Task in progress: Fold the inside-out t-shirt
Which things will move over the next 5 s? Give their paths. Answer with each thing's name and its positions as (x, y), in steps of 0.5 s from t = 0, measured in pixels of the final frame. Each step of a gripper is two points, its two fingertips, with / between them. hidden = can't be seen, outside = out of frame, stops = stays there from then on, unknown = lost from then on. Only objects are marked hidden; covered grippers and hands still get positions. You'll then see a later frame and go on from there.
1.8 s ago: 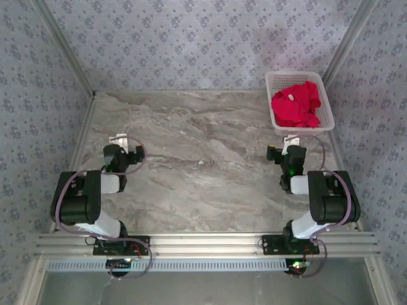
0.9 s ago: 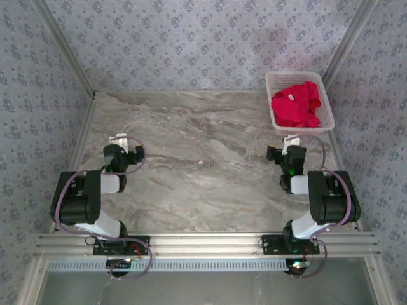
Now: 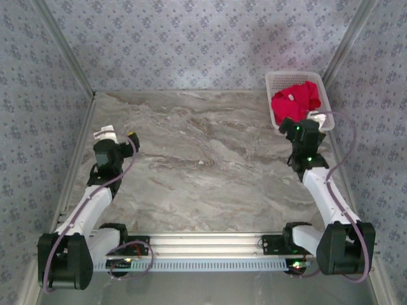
red t-shirt: (296, 105) (296, 105) (296, 105) (294, 105) (287, 96) (255, 102) (209, 139) (198, 149) (193, 147) (185, 146) (178, 145)
robot's left gripper: (108, 141)/(131, 134) (101, 164)/(120, 150) (101, 165)/(120, 151) (100, 166)/(118, 151) (103, 165)/(121, 150) (108, 167)/(126, 153) (119, 161)/(136, 149) (162, 162)/(178, 157) (173, 162)/(173, 162) (144, 146)/(144, 146) (143, 133)/(143, 133)
robot's right gripper: (291, 120)/(313, 131) (297, 116)/(311, 130) (300, 118)/(304, 122) (289, 102)/(290, 103) (292, 54)/(292, 54) (262, 9)/(263, 9) (188, 73)/(203, 73) (224, 131)/(242, 132) (223, 173)/(235, 173) (243, 144)/(244, 144) (225, 149)/(233, 150)

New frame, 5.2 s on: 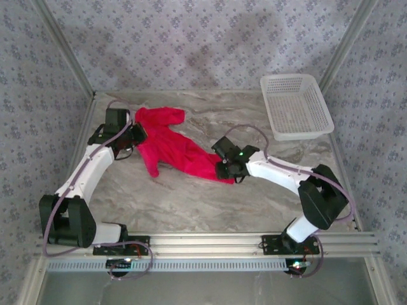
red t-shirt: (177, 145) (176, 146) (173, 136) (169, 132) (176, 151) (181, 162) stops
robot's left gripper: (143, 135)/(143, 135) (144, 140)/(144, 140) (131, 123)/(131, 123) (96, 84)/(96, 84) (143, 121)/(143, 121) (156, 127)/(156, 127) stops
robot's right gripper: (221, 173)/(231, 171) (223, 180)/(232, 179) (229, 140)/(230, 140) (253, 113)/(253, 113) (248, 138)/(250, 138) (227, 157)/(235, 158) (225, 161)/(233, 162) (229, 154)/(229, 154) (228, 159)/(236, 159) (228, 159)/(232, 160) (229, 156)/(231, 156)

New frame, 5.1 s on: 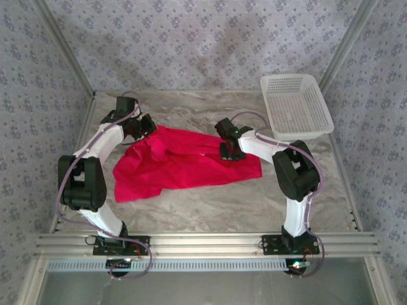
red t-shirt: (181, 162) (180, 151) (178, 133) (175, 103) (178, 149) (183, 152) (188, 156) (188, 165) stops
robot's left gripper: (155, 129)/(155, 129) (155, 129)/(155, 129) (134, 96)/(134, 96) (94, 67)/(94, 67) (139, 85)/(147, 78) (138, 109)/(150, 101) (143, 156)/(152, 146) (151, 134)/(160, 126) (156, 126)/(167, 120) (147, 156)/(157, 147) (149, 156)/(157, 148)
robot's right gripper: (229, 156)/(232, 157) (230, 157)/(231, 157) (243, 100)/(243, 100) (262, 99)/(262, 99) (252, 117)/(253, 117) (249, 129)/(250, 130) (224, 137)/(229, 137) (222, 175)/(226, 176) (191, 148)/(203, 146) (189, 140)/(200, 135) (204, 125)/(205, 124)

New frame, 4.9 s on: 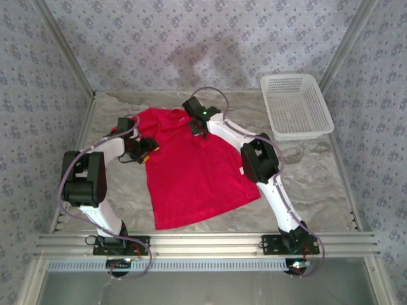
red t-shirt: (189, 166) (189, 166) (190, 165) (190, 164) (192, 162) (192, 162) (192, 160) (191, 156) (190, 151) stops
robot's left gripper: (149, 156)/(157, 148) (150, 158)/(157, 150) (150, 158)/(157, 151) (149, 157)/(154, 151) (146, 159)/(153, 152) (162, 121)/(170, 115) (164, 116)/(171, 110) (157, 106)/(162, 100) (148, 123)/(157, 118) (158, 157)/(167, 153) (159, 157)/(167, 153)
robot's right gripper: (202, 127)/(203, 127) (191, 127)/(204, 122) (195, 134)/(196, 134) (208, 111)/(209, 111) (249, 84)/(263, 84) (217, 139)/(223, 138) (221, 170)/(228, 170) (226, 171)/(232, 171) (221, 162)/(229, 161) (215, 189)/(224, 186) (219, 193)/(224, 192)

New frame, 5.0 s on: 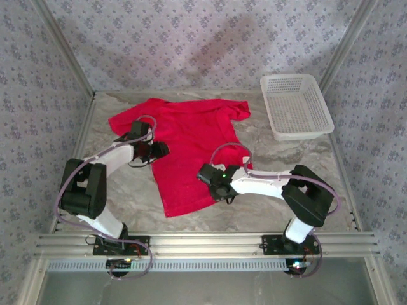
red t-shirt: (189, 149) (189, 149) (190, 147) (191, 146) (191, 146) (192, 145) (192, 145) (194, 144) (196, 142) (195, 139) (191, 132)
robot's left gripper: (159, 157)/(167, 153) (162, 156)/(171, 152) (196, 169)/(206, 178) (190, 172)/(203, 181) (186, 168)/(187, 168) (200, 166)/(211, 174) (208, 159)/(221, 168) (202, 155)/(202, 155) (220, 153)/(220, 153) (221, 147)/(221, 147) (207, 125)/(207, 125)
robot's right gripper: (219, 193)/(225, 192) (222, 188)/(222, 188) (220, 168)/(220, 168) (220, 162)/(220, 162) (227, 161)/(227, 161) (229, 161)/(229, 161) (231, 158)/(231, 159) (233, 154)/(234, 155) (237, 138)/(244, 140) (222, 174)/(222, 174) (192, 125)/(204, 132)

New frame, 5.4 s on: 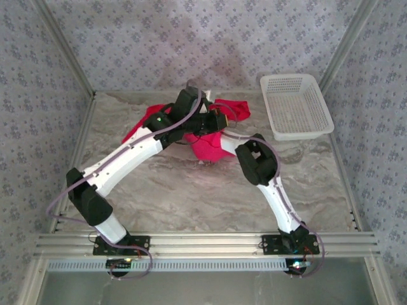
red t-shirt: (189, 127) (186, 134) (184, 137) (182, 137) (182, 137) (182, 137) (182, 137) (180, 136) (177, 138) (180, 145) (183, 151)
robot's left gripper: (226, 122)/(226, 122) (203, 117)/(203, 117) (159, 126)/(159, 126) (153, 132)/(153, 132) (155, 122)/(155, 122) (155, 126)/(155, 126) (155, 125)/(155, 125) (149, 125)/(149, 125) (155, 119)/(156, 118) (168, 136)/(182, 139) (183, 141)/(191, 144)
robot's right gripper: (179, 122)/(193, 132) (192, 137)/(192, 137) (198, 123)/(198, 123) (210, 119)/(211, 120) (190, 154)/(199, 156) (181, 143)/(191, 147) (183, 147)/(193, 151) (189, 131)/(189, 131) (201, 107)/(202, 107) (200, 120)/(200, 120) (200, 117)/(200, 117)

